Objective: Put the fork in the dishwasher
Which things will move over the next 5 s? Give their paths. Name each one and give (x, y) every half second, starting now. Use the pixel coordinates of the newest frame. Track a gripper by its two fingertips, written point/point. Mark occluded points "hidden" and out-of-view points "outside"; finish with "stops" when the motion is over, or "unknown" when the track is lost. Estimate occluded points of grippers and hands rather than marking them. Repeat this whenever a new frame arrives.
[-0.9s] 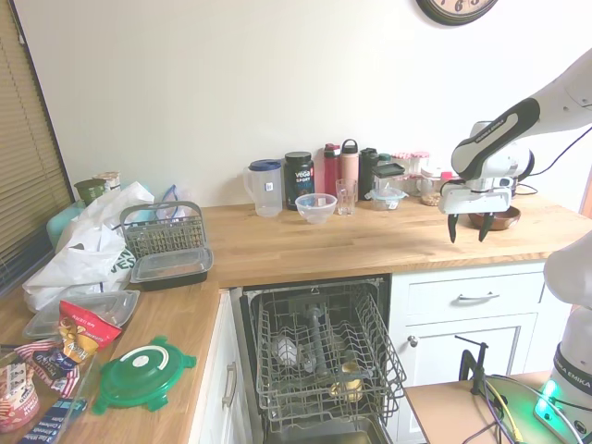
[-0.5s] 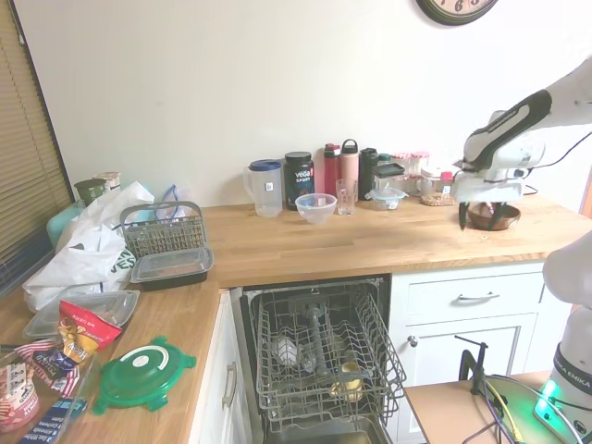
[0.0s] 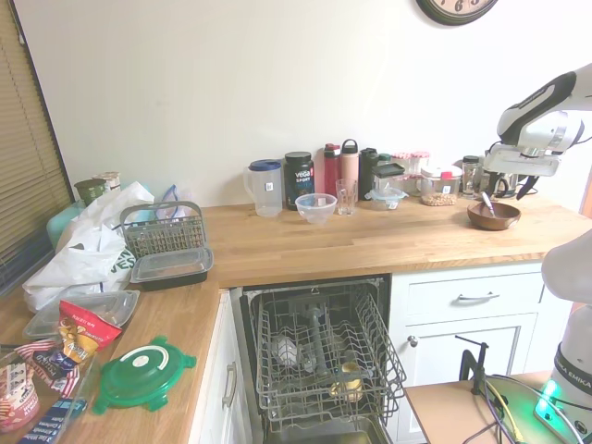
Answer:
silver fork: (489, 208) (489, 208) (489, 208) (489, 208) (489, 208) (489, 208) (486, 208) (489, 203) (500, 190) (471, 193) (425, 236)
gripper: (513, 201)/(487, 199) (502, 198)/(478, 197) (494, 201)/(472, 199) (489, 198)/(467, 196) (489, 200)/(467, 197) (485, 201)/(471, 199) (479, 200)/(474, 200) (481, 194)/(480, 193) (490, 176)/(489, 176) (460, 176)/(459, 177) (406, 220)/(405, 220)

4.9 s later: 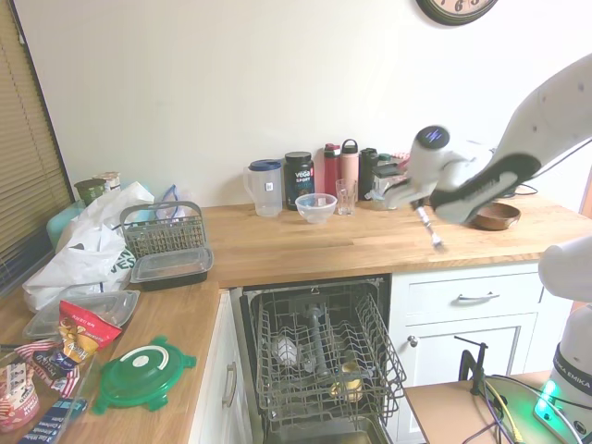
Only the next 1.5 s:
silver fork: (430, 228) (395, 286) hidden hidden
gripper: (413, 212)/(412, 212) (372, 261)/(372, 262) (342, 315)/(341, 316) (326, 324)/(325, 325)

